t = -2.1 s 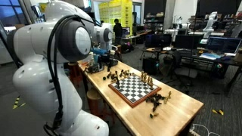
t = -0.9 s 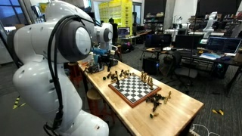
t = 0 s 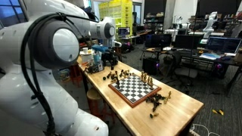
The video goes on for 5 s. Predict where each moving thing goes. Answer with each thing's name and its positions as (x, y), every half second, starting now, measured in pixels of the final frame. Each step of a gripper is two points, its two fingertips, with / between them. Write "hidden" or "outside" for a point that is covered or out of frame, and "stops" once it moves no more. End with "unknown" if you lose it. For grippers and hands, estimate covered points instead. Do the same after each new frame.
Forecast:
gripper: (112, 71)/(106, 67) (120, 72)/(114, 68) (127, 76)/(120, 70) (137, 82)/(129, 74) (138, 83)/(129, 75) (139, 84)/(131, 76) (155, 88)/(147, 79) (168, 89)/(158, 80) (176, 88)/(166, 80) (177, 91)/(167, 83) (177, 90)/(168, 83)

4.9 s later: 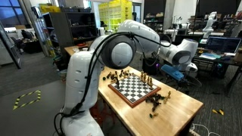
gripper: (177, 90)/(168, 83) (178, 91)/(168, 84) (179, 91)/(170, 84) (178, 93)/(169, 86) (176, 93)/(167, 87) (173, 92)/(165, 86) (171, 93)/(165, 89) (169, 93)/(168, 92) (172, 95)/(166, 90) (174, 96)/(167, 91) (171, 95)/(170, 95)

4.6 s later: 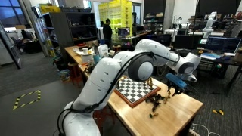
gripper: (173, 96)/(168, 92) (171, 95)/(171, 95) (171, 94)/(169, 92) (174, 93)/(167, 87) (175, 94)/(166, 87) (174, 97)/(167, 91) (171, 96)/(169, 94) (171, 95)/(169, 93) (174, 92)/(167, 87) (175, 93)/(166, 87) (175, 97)/(167, 90)

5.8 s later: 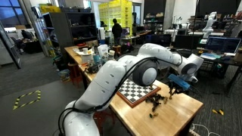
light wooden chess piece: (171, 96) (167, 89) (160, 82) (156, 80) (152, 78) (150, 78) (151, 80) (151, 82) (150, 82) (151, 83) (151, 84)
gripper: (172, 95)/(170, 94) (170, 91)/(168, 89) (161, 82)/(159, 80) (157, 80)/(155, 79) (154, 78)/(152, 77) (151, 79)/(149, 77) (151, 80)/(149, 79) (151, 82)/(149, 81) (149, 82)/(147, 81) (151, 83)/(149, 82) (151, 84)/(149, 83)

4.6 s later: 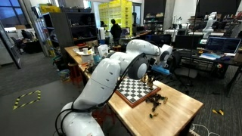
light wooden chess piece: (151, 83) (151, 85) (151, 85) (151, 85) (151, 85) (154, 85) stops
gripper: (151, 83)/(149, 82) (151, 84)/(149, 83) (151, 84)/(149, 83) (151, 84)/(149, 83) (150, 84)/(148, 83) (152, 84)/(147, 82) (154, 84)/(146, 81) (154, 84)/(146, 80) (158, 82)/(149, 79) (162, 81)/(152, 78) (161, 81)/(152, 79)

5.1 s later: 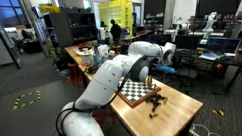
light wooden chess piece: (155, 86) (155, 86) (155, 86) (155, 86) (155, 86) (155, 85) (153, 84) (151, 83) stops
gripper: (160, 81)/(151, 79) (159, 81)/(151, 79) (158, 82)/(150, 80) (158, 83)/(150, 82) (157, 84)/(152, 83) (155, 84)/(155, 84) (155, 83)/(154, 83) (151, 82)/(150, 82) stops

